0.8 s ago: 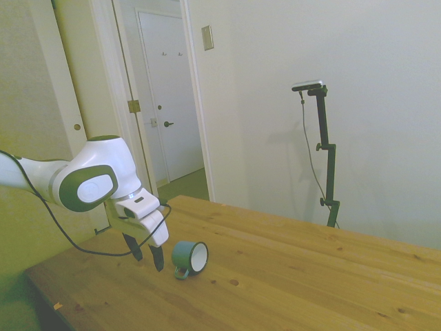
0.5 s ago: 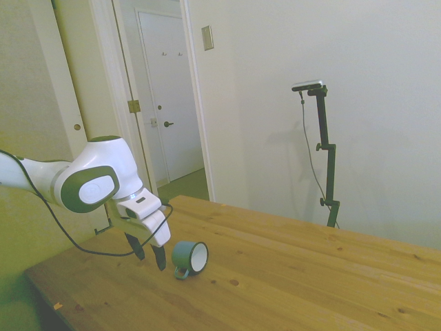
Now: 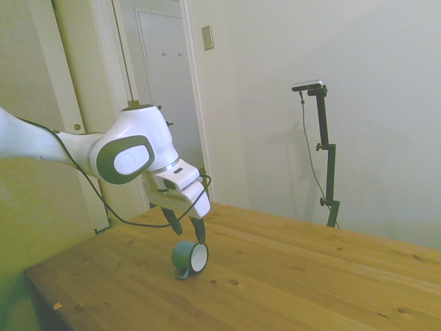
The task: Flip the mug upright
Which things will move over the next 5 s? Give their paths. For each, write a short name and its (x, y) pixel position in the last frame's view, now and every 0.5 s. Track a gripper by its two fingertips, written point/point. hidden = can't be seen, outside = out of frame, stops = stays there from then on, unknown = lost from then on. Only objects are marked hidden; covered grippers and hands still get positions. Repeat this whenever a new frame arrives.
gripper: (196, 245)/(177, 235) (210, 246)/(186, 237) (215, 248)/(191, 238) (214, 251)/(190, 239) (208, 253)/(186, 237) (202, 254)/(181, 237) (193, 256)/(175, 237) (186, 253)/(168, 235) (183, 249)/(165, 231) (183, 250)/(168, 233) (180, 247)/(172, 239)

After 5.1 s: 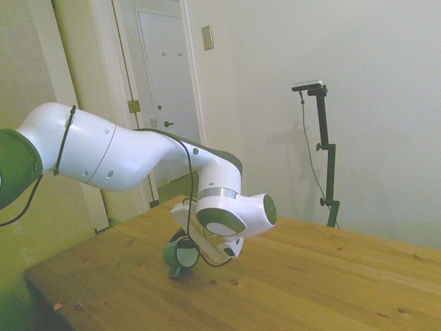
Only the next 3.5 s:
teal enamel mug: (181, 256) (182, 255) (190, 247) (201, 250) (206, 255) (211, 259) stops
gripper: (179, 246)/(174, 240) (178, 244)/(178, 244) (184, 229)/(184, 229) (195, 235)/(195, 235) (200, 240)/(200, 240) (202, 247)/(202, 247) (203, 247)/(202, 247) (199, 244)/(188, 241)

